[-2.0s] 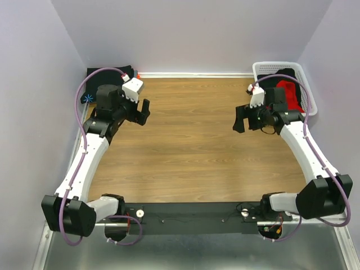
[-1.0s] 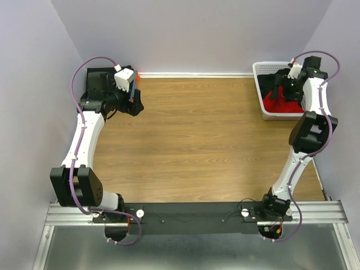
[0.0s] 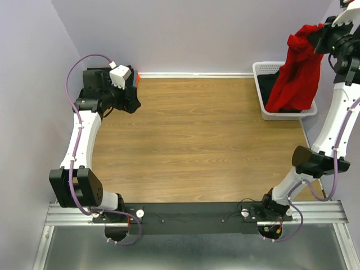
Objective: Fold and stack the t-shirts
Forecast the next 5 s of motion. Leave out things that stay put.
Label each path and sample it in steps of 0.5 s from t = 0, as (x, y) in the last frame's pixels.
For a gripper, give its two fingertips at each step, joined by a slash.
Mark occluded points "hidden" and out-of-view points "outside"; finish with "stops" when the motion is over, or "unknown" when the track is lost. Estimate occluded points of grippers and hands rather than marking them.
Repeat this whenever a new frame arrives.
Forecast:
red t-shirt: (296, 74) (255, 95) (212, 122) (212, 122) (212, 122) (210, 122) (201, 116) (188, 101) (189, 82) (185, 82) (188, 91)
robot's left gripper: (124, 98)/(140, 104) (121, 93)/(138, 99) (124, 95)/(140, 106) (163, 126)/(171, 135) (177, 119)/(184, 125) (183, 127)/(183, 128) (171, 126)/(171, 126) (140, 71)/(140, 71) (122, 60)/(122, 60) (113, 57)/(113, 57) (78, 71)/(78, 71)
robot's right gripper: (310, 34)/(310, 34) (283, 16)/(283, 16) (237, 78)/(250, 73) (224, 116)/(234, 112) (211, 136)/(219, 130) (196, 145)/(204, 138) (207, 129)/(207, 129) (240, 73)/(240, 73) (254, 47)/(254, 47) (260, 43)/(260, 43) (288, 48)/(288, 48)

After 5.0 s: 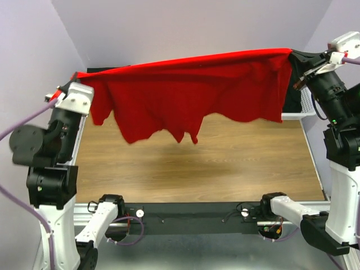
red t-shirt: (188, 91) (177, 119) (174, 138) (174, 138) (177, 140) stops
robot's left gripper: (78, 71)/(78, 71) (111, 61)/(114, 63) (123, 67)/(136, 75) (132, 107)/(141, 114) (134, 121)/(142, 127) (137, 126)/(144, 132) (138, 127)/(145, 133) (138, 130)/(145, 136) stops
robot's right gripper: (288, 48)/(288, 48) (249, 70)/(250, 70) (241, 92)/(258, 85) (237, 126)/(242, 124) (241, 143)/(244, 141) (243, 135)/(247, 133) (224, 137)/(228, 134) (224, 132)/(228, 129) (225, 133)/(228, 131) (228, 129)/(228, 129) (236, 99)/(236, 99)

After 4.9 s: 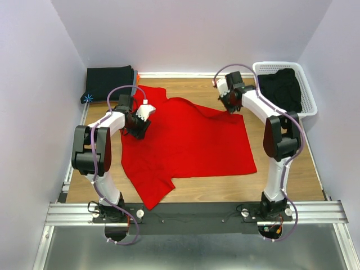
red t-shirt: (179, 141) (181, 139) (184, 138) (185, 138) (187, 137) (189, 134) (192, 129) stops
robot's left gripper: (138, 133)/(145, 138) (138, 132)/(145, 137) (138, 117)/(146, 122) (142, 92)/(150, 96) (148, 90)/(153, 92) (151, 89)/(155, 91) (147, 75)/(155, 79) (153, 85)/(153, 85) (152, 93)/(152, 93) (158, 90)/(158, 90) (154, 83)/(154, 84)
robot's right gripper: (231, 110)/(231, 110) (240, 97)/(240, 97) (242, 97)/(251, 91) (235, 93)/(243, 89) (234, 114)/(236, 113) (233, 103)/(236, 102) (233, 106)/(239, 102) (237, 115)/(243, 112) (240, 127)/(245, 124) (242, 134)/(247, 130) (243, 136)/(248, 133)

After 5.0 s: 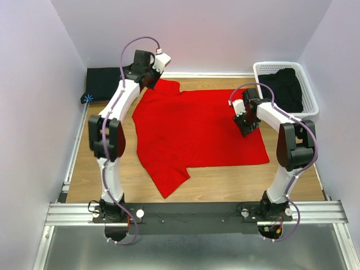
robot's left gripper: (154, 84)/(154, 84) (145, 139)/(145, 139) (134, 135)/(135, 136) (132, 137)/(135, 141) (136, 155)/(138, 158) (139, 162)/(140, 166) (144, 168)/(145, 175) (145, 171)/(146, 177) (143, 169)/(143, 169) (139, 163)/(139, 163) (141, 146)/(141, 146)
robot's right gripper: (243, 136)/(248, 133) (245, 148)/(250, 144) (238, 151)/(244, 146) (250, 160)/(255, 152) (256, 167)/(259, 160) (258, 168)/(259, 165) (259, 165)/(259, 165) (259, 165)/(259, 165) (260, 161)/(260, 161) (263, 164)/(263, 164) (260, 149)/(260, 149)

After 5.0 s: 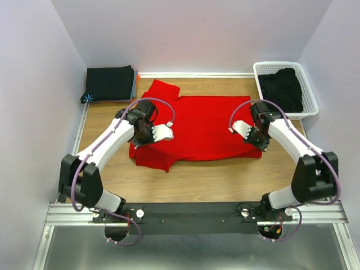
robot's left gripper: (141, 146)/(141, 146) (141, 137)/(141, 137) (143, 134)/(143, 134) (142, 133)/(142, 133) (143, 132)/(143, 132) (143, 130)/(143, 130) (132, 123)/(135, 128) (121, 144)/(124, 150) (126, 150)/(127, 157) (132, 149)/(132, 155) (128, 149)/(128, 149)
robot's right gripper: (260, 149)/(260, 149) (259, 137)/(259, 137) (257, 139)/(257, 139) (256, 136)/(256, 136) (255, 135)/(255, 135) (255, 133)/(255, 133) (255, 132)/(259, 127) (257, 144)/(263, 142) (256, 147)/(263, 147) stops

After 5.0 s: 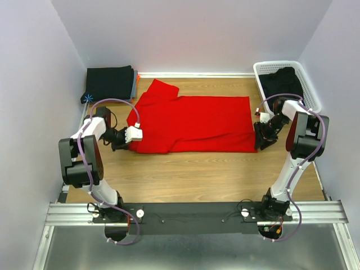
red t-shirt: (189, 121) (184, 123) (184, 124) (184, 124) (183, 124) (179, 126) (179, 126) (180, 128) stops
robot's left gripper: (128, 149)/(128, 149) (120, 147)/(120, 148) (115, 144)/(116, 150) (119, 147)/(121, 153) (113, 147)/(113, 148) (107, 135)/(108, 142) (124, 143)/(125, 145) (110, 140)/(112, 143) (124, 135)/(128, 141) (144, 153)/(145, 163) (147, 154)/(148, 160)
robot's right gripper: (255, 149)/(261, 149) (255, 149)/(261, 150) (253, 149)/(260, 150) (250, 149)/(256, 150) (250, 150)/(256, 150) (248, 147)/(254, 147) (238, 151)/(242, 150) (240, 154)/(244, 153) (243, 149)/(248, 147) (242, 146)/(247, 145) (241, 146)/(246, 145)

